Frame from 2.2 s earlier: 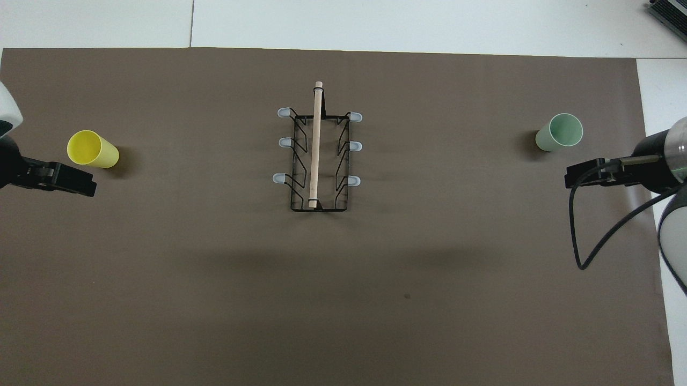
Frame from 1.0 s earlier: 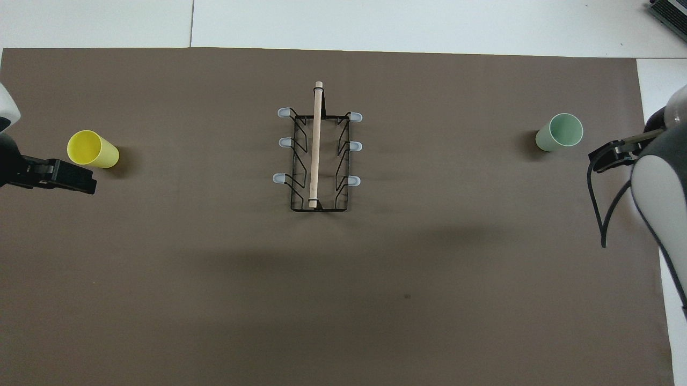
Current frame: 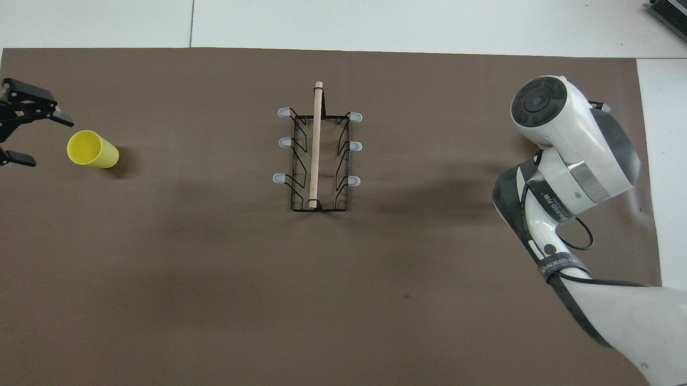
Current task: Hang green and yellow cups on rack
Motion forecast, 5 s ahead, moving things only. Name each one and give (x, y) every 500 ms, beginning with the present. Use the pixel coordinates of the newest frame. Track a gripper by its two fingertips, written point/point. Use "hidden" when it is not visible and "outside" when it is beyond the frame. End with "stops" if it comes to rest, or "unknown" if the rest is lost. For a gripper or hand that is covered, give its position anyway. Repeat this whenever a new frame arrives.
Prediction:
yellow cup: (93, 149) (93, 149) (93, 149) (93, 149) (93, 149) (93, 149) (93, 148) (94, 144) (94, 129) (86, 106) (66, 90)
green cup: hidden (559, 132) (559, 132) (559, 132) (559, 132) (562, 131) (572, 130) (575, 133) (582, 133) (591, 134) (533, 149)
robot's left gripper: (66, 122)/(31, 159) (61, 103)/(50, 150) (43, 106)/(45, 148) (39, 116)/(48, 154) (59, 132)/(71, 166) (72, 141)/(89, 172) (82, 136)/(105, 164) (90, 131)/(113, 159) (101, 121)/(118, 142) (84, 90)/(100, 116) (60, 71)/(69, 103)
robot's right gripper: (602, 129)/(583, 171) (575, 126)/(584, 166) (555, 120)/(565, 158) (536, 117)/(547, 153) (537, 117)/(549, 152) (551, 117)/(566, 150) (563, 116)/(577, 148) (566, 121)/(575, 142) (580, 114)/(589, 137) (580, 135)/(573, 161) (538, 143)/(523, 167)

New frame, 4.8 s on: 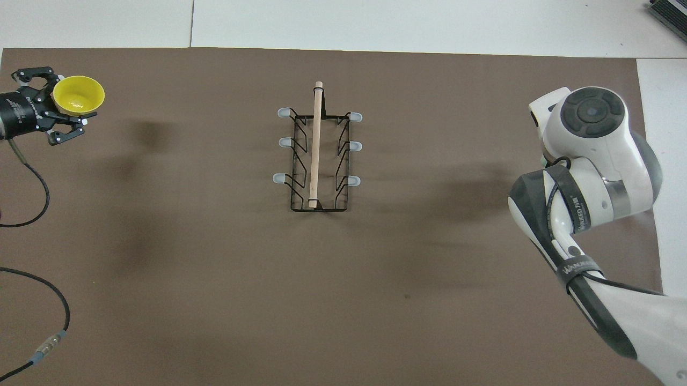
yellow cup: (77, 95) (78, 96) (104, 108) (144, 128) (214, 141) (245, 146) (263, 151) (281, 164) (286, 181) stops
green cup: hidden (518, 145) (495, 139) (482, 139) (437, 141) (412, 153) (389, 164) (372, 172) (363, 174) stops
robot's left gripper: (68, 79)/(81, 109) (67, 70)/(67, 103) (108, 85)/(93, 113) (158, 103)/(134, 125) (218, 119)/(191, 136) (254, 130)/(226, 143) (276, 136)/(249, 147) (288, 150)/(261, 161) (292, 162)/(260, 174) (293, 148)/(252, 167) (262, 127)/(217, 141)
robot's right gripper: (556, 148)/(544, 173) (521, 131)/(503, 157) (482, 122)/(467, 150) (469, 120)/(452, 147) (428, 120)/(405, 143) (405, 131)/(384, 153) (375, 147)/(354, 167) (370, 150)/(349, 170) (356, 153)/(335, 172) stops

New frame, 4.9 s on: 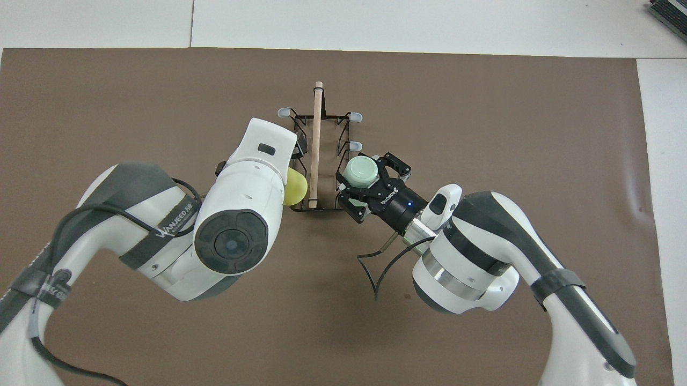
robot's left gripper: (273, 131)/(229, 147) (200, 123)/(151, 128) (115, 155)/(64, 151) (85, 175)/(31, 169) (71, 177)/(14, 171) (76, 185)/(20, 179) stops
robot's right gripper: (356, 156)/(336, 174) (352, 160)/(331, 178) (360, 159)/(329, 185) (370, 145)/(334, 171) (399, 104)/(359, 136) (417, 81)/(381, 121) (452, 75)/(428, 122) (491, 101)/(476, 145) (524, 128)/(504, 167) (592, 141)/(562, 180) (617, 146)/(575, 176)

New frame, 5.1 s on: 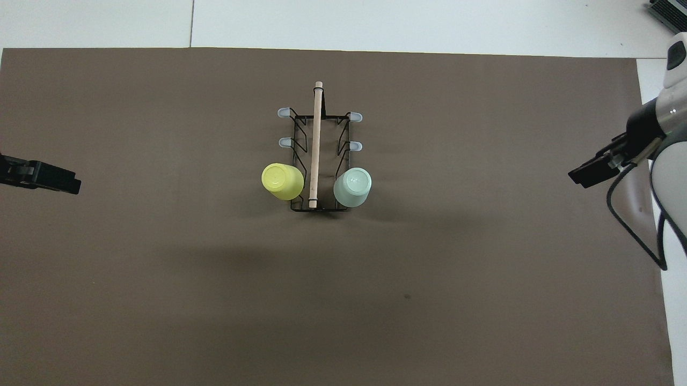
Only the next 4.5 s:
robot's right gripper: (615, 155)/(570, 179) (600, 188)/(550, 192) (622, 185)/(566, 185) (600, 181)/(542, 175) (608, 177)/(550, 172) (617, 172)/(562, 166) (610, 189)/(558, 182) (617, 176)/(564, 169) (626, 169)/(573, 162) (626, 169)/(572, 163)

